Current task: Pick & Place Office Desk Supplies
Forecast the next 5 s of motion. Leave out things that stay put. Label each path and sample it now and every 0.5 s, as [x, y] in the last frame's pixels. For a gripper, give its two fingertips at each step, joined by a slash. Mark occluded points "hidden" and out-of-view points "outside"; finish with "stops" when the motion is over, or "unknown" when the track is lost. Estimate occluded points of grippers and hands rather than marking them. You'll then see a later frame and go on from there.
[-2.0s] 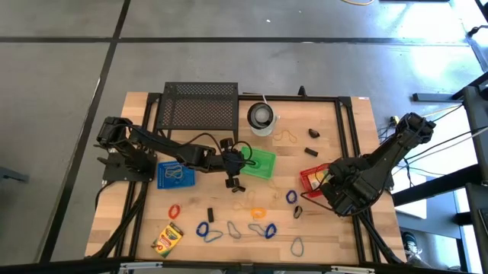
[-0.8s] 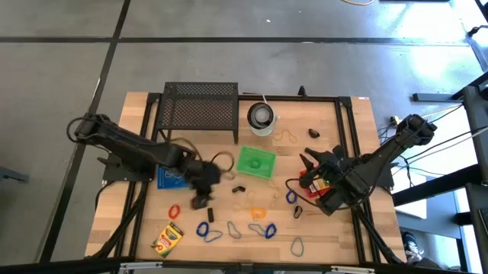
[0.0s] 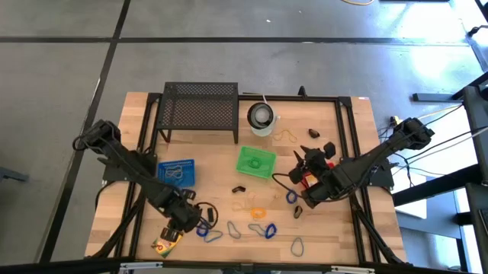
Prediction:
yellow crayon box: [168, 239] [168, 239] [168, 239] [168, 239] [173, 238] [178, 237] [183, 236] [209, 215] [234, 194] [238, 191] [239, 185]
robot's left gripper: [186, 219]/[183, 226] [184, 224]/[181, 231] [179, 220]/[175, 227] [179, 221]/[175, 228] [182, 220]/[178, 226] [181, 224]/[181, 224] [190, 219]/[190, 219] [212, 205]/[212, 205] [227, 184]/[227, 184] [229, 180]/[229, 180] [231, 175]/[231, 175]
robot's right gripper: [294, 151]/[300, 146] [294, 149]/[300, 145] [294, 146]/[301, 142] [294, 146]/[300, 142] [294, 147]/[300, 143] [294, 147]/[300, 143] [294, 147]/[300, 143] [293, 147]/[300, 143] [291, 147]/[297, 143] [274, 160]/[280, 154] [256, 178]/[258, 170]

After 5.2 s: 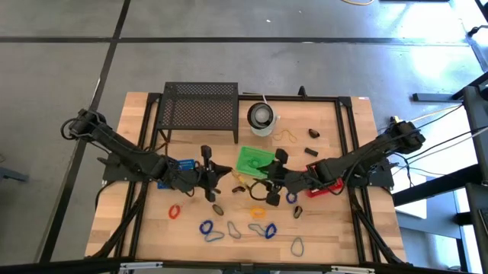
yellow crayon box: [241, 180] [242, 173] [245, 169] [246, 170] [261, 167] [279, 164] hidden hidden hidden hidden hidden
robot's left gripper: [232, 168]/[232, 168] [235, 163]/[235, 163] [239, 164]/[239, 164] [239, 164]/[239, 164] [239, 162]/[239, 164] [237, 159]/[238, 168] [233, 160]/[235, 169] [233, 160]/[235, 169] [233, 162]/[235, 171] [233, 164]/[234, 173] [216, 189]/[214, 198]
robot's right gripper: [254, 178]/[256, 169] [252, 179]/[254, 169] [247, 178]/[249, 169] [248, 175]/[248, 172] [248, 174]/[248, 172] [270, 165]/[271, 163] [319, 178]/[319, 176] [328, 185]/[329, 183] [326, 186]/[327, 181] [323, 183]/[325, 176] [309, 170]/[313, 163]

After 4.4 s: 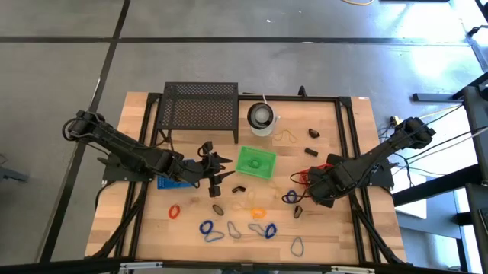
black hair tie: [218, 209] [218, 209] [218, 209] [218, 209] hidden hidden [227, 201] [235, 188] [233, 176] hidden hidden
robot's left gripper: [233, 162]/[235, 171] [218, 187]/[217, 195] [218, 199]/[215, 207] [220, 207]/[216, 215] [218, 206]/[214, 213] [221, 204]/[217, 211] [220, 205]/[220, 205] [235, 187]/[235, 187] [240, 180]/[240, 180] [200, 171]/[200, 171] [184, 172]/[184, 172]
robot's right gripper: [324, 184]/[326, 177] [316, 175]/[320, 168] [281, 162]/[286, 156] [269, 147]/[274, 141] [258, 139]/[263, 132] [259, 139]/[263, 132] [259, 139]/[263, 132] [257, 143]/[262, 136] stops

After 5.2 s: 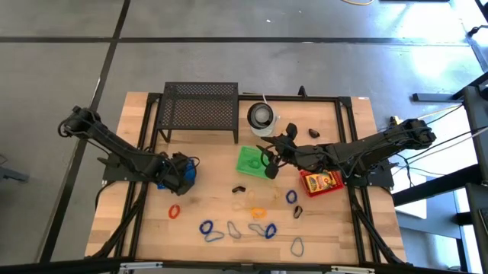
robot's left gripper: [183, 172]/[183, 173] [182, 173]/[183, 175] [185, 173]/[188, 177] [195, 172]/[198, 178] [176, 202]/[179, 208] [172, 210]/[173, 216] [174, 210]/[174, 216] [172, 209]/[172, 214] [168, 203]/[169, 209] [168, 207]/[169, 212] [172, 206]/[173, 211]
robot's right gripper: [257, 145]/[261, 138] [257, 145]/[261, 138] [257, 145]/[261, 138] [255, 148]/[258, 141] [253, 155]/[256, 147] stops

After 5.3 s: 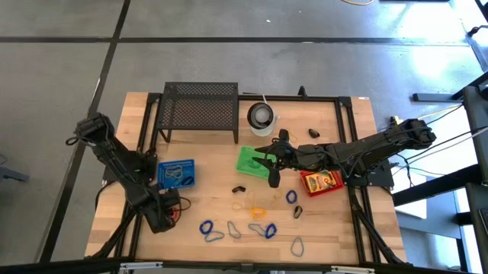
red hair tie: [174, 213] [177, 213] [200, 201] [226, 180] [238, 182] [244, 181] [246, 178] [247, 175] [243, 170] [244, 159] [250, 155]
robot's left gripper: [170, 207]/[172, 212] [173, 208]/[173, 208] [205, 199]/[205, 199] [229, 174]/[229, 174] [240, 180]/[240, 181] [247, 176]/[247, 177] [249, 172]/[250, 172] [249, 172]/[250, 173] [239, 158]/[241, 162] [237, 167]/[241, 174] [230, 163]/[235, 170]
robot's right gripper: [252, 158]/[255, 150] [252, 158]/[255, 150] [252, 158]/[255, 150] [248, 184]/[247, 175] [245, 185]/[244, 177] [245, 188]/[243, 179] [245, 187]/[243, 178] [243, 177]/[243, 177] [243, 177]/[243, 176] [243, 163]/[243, 163] [253, 153]/[253, 153]

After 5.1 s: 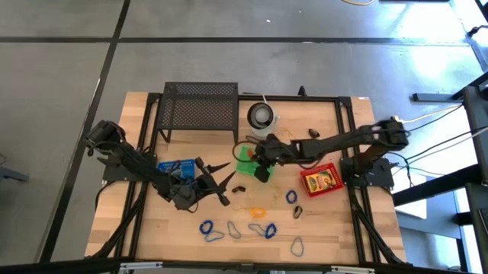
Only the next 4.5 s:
red hair tie: [251, 155] [250, 161] [249, 165] stops
robot's left gripper: [230, 163]/[235, 171] [232, 167]/[237, 175] [237, 182]/[239, 189] [230, 183]/[233, 191] [233, 182]/[236, 192] [237, 187]/[237, 188] [242, 180]/[242, 180] [236, 188]/[236, 189] [214, 178]/[214, 178] [181, 172]/[181, 172]
robot's right gripper: [251, 158]/[251, 158] [250, 163]/[251, 162] [249, 166]/[251, 160] [247, 171]/[248, 164] [249, 176]/[249, 168] [251, 181]/[250, 173] [251, 181]/[251, 172] [252, 181]/[251, 172] [250, 169]/[251, 161] [250, 171]/[251, 162]

